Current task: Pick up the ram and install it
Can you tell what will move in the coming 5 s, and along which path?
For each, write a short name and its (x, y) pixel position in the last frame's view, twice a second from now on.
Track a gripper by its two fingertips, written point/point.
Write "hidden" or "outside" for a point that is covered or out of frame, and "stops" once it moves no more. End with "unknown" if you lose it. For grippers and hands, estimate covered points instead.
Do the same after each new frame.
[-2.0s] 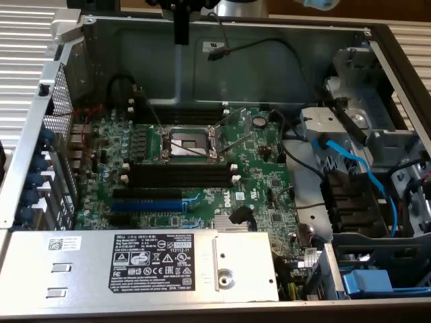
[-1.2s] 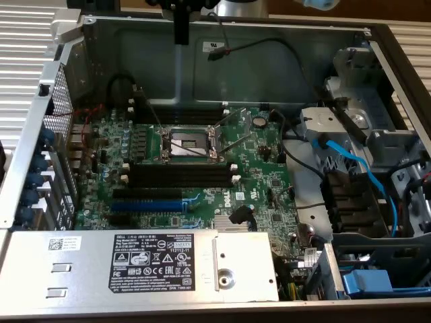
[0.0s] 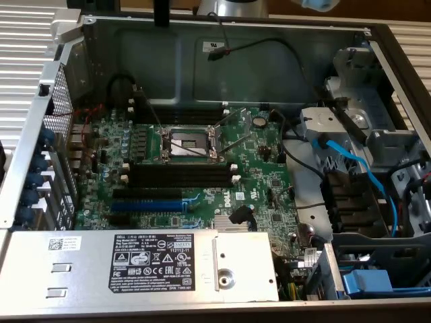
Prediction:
white tray: (5, 168) (5, 168) (6, 165) (7, 157) (8, 149) (9, 141) stops
gripper: (158, 21)/(157, 21) (134, 13)/(134, 13) (110, 8)/(109, 8) (86, 7)/(85, 7) (80, 8)/(80, 8) (80, 8)/(79, 8) (80, 8)/(79, 8) (80, 8)/(79, 8) (70, 4)/(70, 4) outside outside

